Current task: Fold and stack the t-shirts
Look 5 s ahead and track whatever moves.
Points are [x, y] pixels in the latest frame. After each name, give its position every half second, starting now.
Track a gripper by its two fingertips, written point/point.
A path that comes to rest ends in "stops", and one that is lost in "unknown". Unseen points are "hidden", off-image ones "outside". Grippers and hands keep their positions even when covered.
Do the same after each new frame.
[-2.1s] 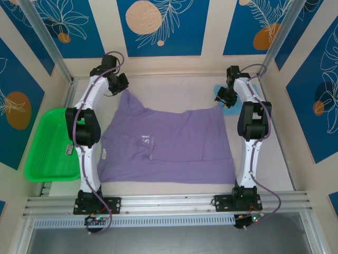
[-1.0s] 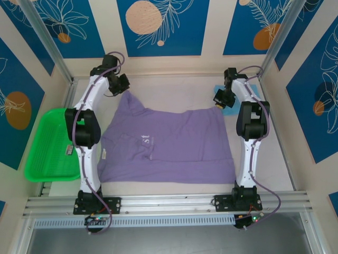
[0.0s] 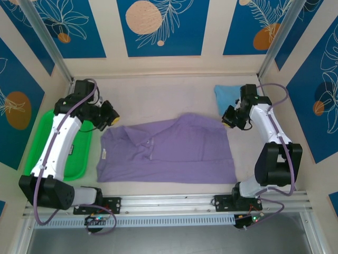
purple t-shirt: [167, 151] [166, 154] [166, 154] [166, 154] [166, 154] [166, 154] [166, 154] [166, 154] [166, 151] [166, 143] [166, 146]
robot's left gripper: [118, 119]/[118, 119] [114, 128]/[114, 128] [118, 164]/[125, 157] [121, 160]/[125, 157] [120, 161]/[124, 158] [122, 160]/[124, 159] [122, 160]/[123, 159] [123, 153]/[123, 153] [122, 108]/[122, 108] [119, 87]/[119, 87] [122, 100]/[122, 100]
robot's right gripper: [224, 123]/[225, 123] [231, 129]/[232, 129] [229, 128]/[229, 128] [227, 128]/[227, 128] [227, 128]/[227, 129] [227, 129]/[227, 129] [226, 129]/[227, 130] [226, 129]/[227, 129] [226, 113]/[226, 114] [224, 103]/[224, 103] [224, 111]/[224, 111]

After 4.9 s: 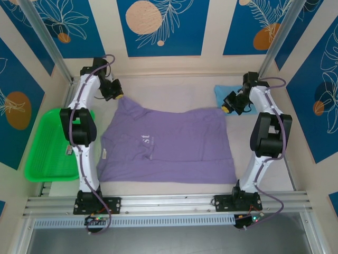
purple t-shirt: [166, 144] [166, 150] [166, 155] [166, 155] [166, 156] [167, 155] [167, 153] stops
robot's left gripper: [122, 96]/[122, 96] [116, 111]/[116, 111] [106, 125]/[106, 125] [105, 125]/[105, 124] [98, 124]/[105, 117] [126, 132]/[131, 131] [119, 131]/[123, 130] [118, 122]/[131, 118] [122, 152]/[133, 145] [129, 145]/[131, 144] [135, 129]/[135, 129]
robot's right gripper: [223, 109]/[224, 109] [231, 122]/[231, 122] [235, 130]/[235, 130] [234, 137]/[235, 137] [239, 135]/[243, 143] [213, 136]/[215, 138] [219, 133]/[224, 138] [201, 116]/[209, 123] [170, 140]/[178, 144] [165, 143]/[172, 146] [162, 140]/[169, 143]

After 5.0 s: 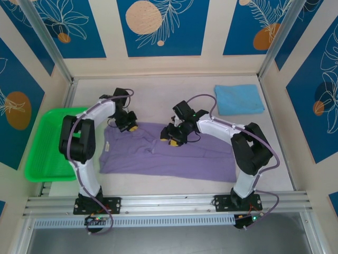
robot's left gripper: [135, 129]/[135, 129] [128, 125]/[138, 118] [114, 130]/[121, 124] [115, 130]/[121, 125] [117, 131]/[121, 127] [117, 130]/[120, 128] [115, 131]/[119, 127] [114, 133]/[119, 129] [115, 133]/[122, 126] [117, 133]/[123, 127] [118, 133]/[122, 129]
robot's right gripper: [162, 140]/[169, 143] [148, 134]/[152, 137] [134, 139]/[140, 142] [135, 137]/[141, 140] [135, 138]/[139, 140] [135, 138]/[136, 139] [135, 140]/[135, 140] [137, 139]/[137, 139] [138, 134]/[138, 134] [137, 127]/[137, 128] [138, 129]/[138, 129]

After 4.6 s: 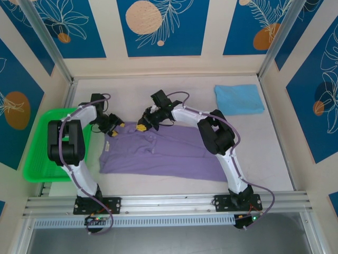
robot's left gripper: [117, 133]/[122, 127] [118, 134]/[121, 130] [118, 131]/[118, 131] [117, 130]/[117, 130] [113, 125]/[113, 125] [110, 138]/[110, 138] [113, 159]/[114, 159] [104, 148]/[112, 142] [115, 129]/[123, 125] [110, 125]/[115, 124] [108, 119]/[115, 118]
robot's right gripper: [137, 128]/[137, 128] [138, 129]/[138, 130] [138, 129]/[138, 129] [138, 129]/[138, 129] [140, 132]/[141, 132] [142, 138]/[142, 138] [147, 155]/[147, 155] [157, 146]/[164, 150] [205, 128]/[209, 133] [217, 132]/[221, 137] [221, 127]/[226, 137]

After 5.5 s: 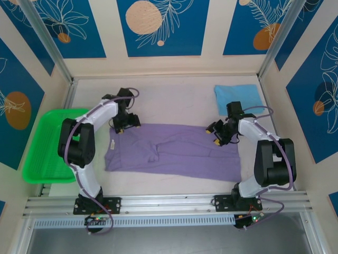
purple t-shirt: [173, 150] [174, 148] [178, 134] [176, 133] [173, 133] [171, 135] [164, 135] [159, 136] [160, 135] [161, 134] [162, 133]
robot's left gripper: [124, 131]/[136, 127] [124, 138]/[137, 135] [138, 101]/[151, 98] [135, 96]/[150, 93] [136, 111]/[147, 108] [149, 95]/[160, 91] [147, 91]/[161, 86] [119, 71]/[133, 64] [130, 110]/[140, 106] [134, 106]/[143, 103] [139, 94]/[150, 88]
robot's right gripper: [208, 132]/[215, 140] [204, 140]/[211, 146] [203, 141]/[210, 147] [186, 150]/[194, 154] [179, 159]/[187, 162] [157, 161]/[165, 165] [137, 161]/[145, 166] [140, 140]/[150, 146] [171, 103]/[173, 106] [169, 100]/[171, 102] [176, 92]/[181, 99]

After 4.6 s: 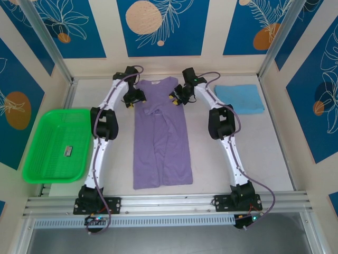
purple t-shirt: [162, 134] [163, 133] [164, 132] [164, 132] [164, 132] [164, 132] [164, 134] [165, 127] [164, 117] [165, 114] [165, 113]
robot's left gripper: [134, 106]/[143, 103] [138, 92]/[151, 85] [140, 132]/[151, 130] [129, 182]/[138, 178] [131, 182]/[138, 179] [134, 183]/[137, 182] [135, 184]/[135, 184] [142, 172]/[142, 172] [148, 123]/[148, 123] [144, 119]/[144, 119] [135, 114]/[142, 108]
robot's right gripper: [171, 98]/[173, 102] [177, 88]/[182, 96] [190, 139]/[198, 145] [189, 183]/[197, 187] [188, 182]/[194, 185] [190, 182]/[192, 183] [192, 183]/[192, 183] [191, 169]/[192, 169] [190, 121]/[190, 121] [187, 113]/[187, 113] [189, 106]/[194, 113]

